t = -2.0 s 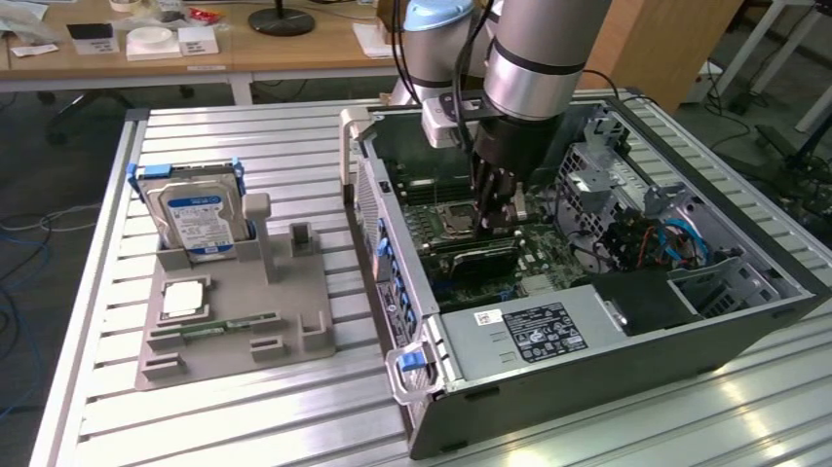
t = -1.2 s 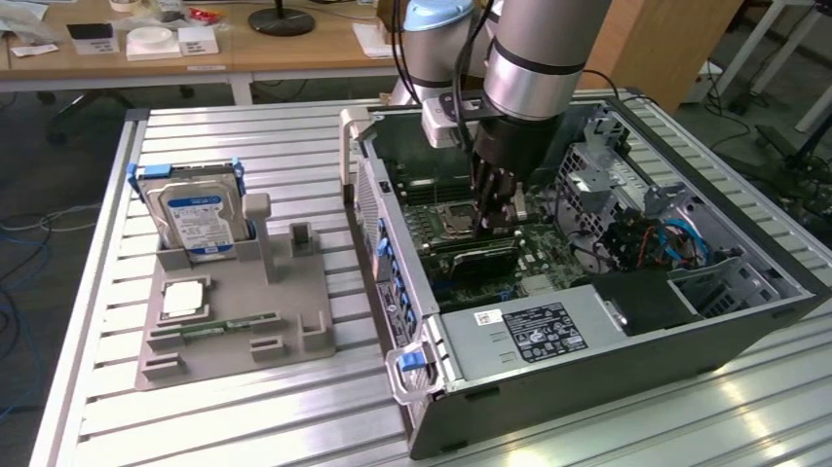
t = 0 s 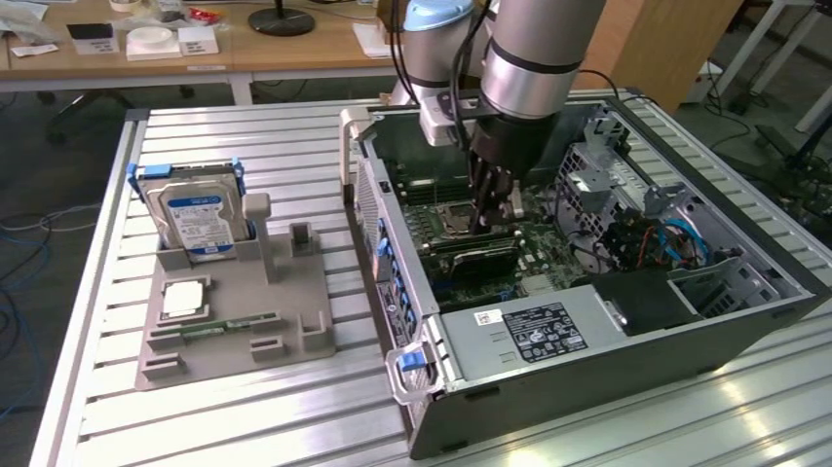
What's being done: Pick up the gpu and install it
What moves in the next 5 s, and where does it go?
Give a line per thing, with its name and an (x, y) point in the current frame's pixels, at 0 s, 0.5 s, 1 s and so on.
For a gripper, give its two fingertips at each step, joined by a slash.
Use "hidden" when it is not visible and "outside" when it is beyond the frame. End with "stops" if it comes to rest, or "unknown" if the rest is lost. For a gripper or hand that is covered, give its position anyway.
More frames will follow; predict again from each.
gripper: (479, 230)/(479, 231) (477, 235)/(478, 235) (476, 239)/(476, 239) (478, 240)/(478, 240) (478, 240)/(478, 240) (476, 241)/(476, 241) (475, 243)/(475, 243) stops

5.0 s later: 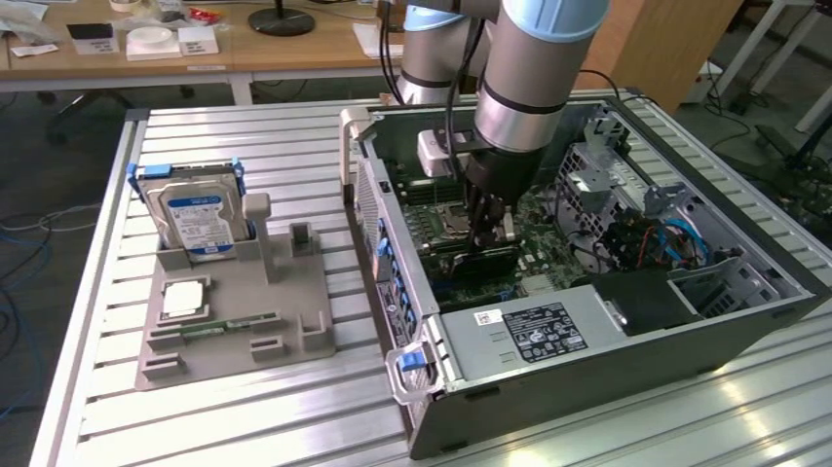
gripper: (474, 249)/(474, 249) (474, 249)/(474, 250) (474, 249)/(474, 250) (473, 250)/(474, 250) (473, 250)/(474, 250) (473, 250)/(474, 250) (473, 250)/(473, 251) (473, 250)/(473, 251) (474, 246)/(475, 247) (477, 240)/(477, 240) (479, 230)/(480, 230)

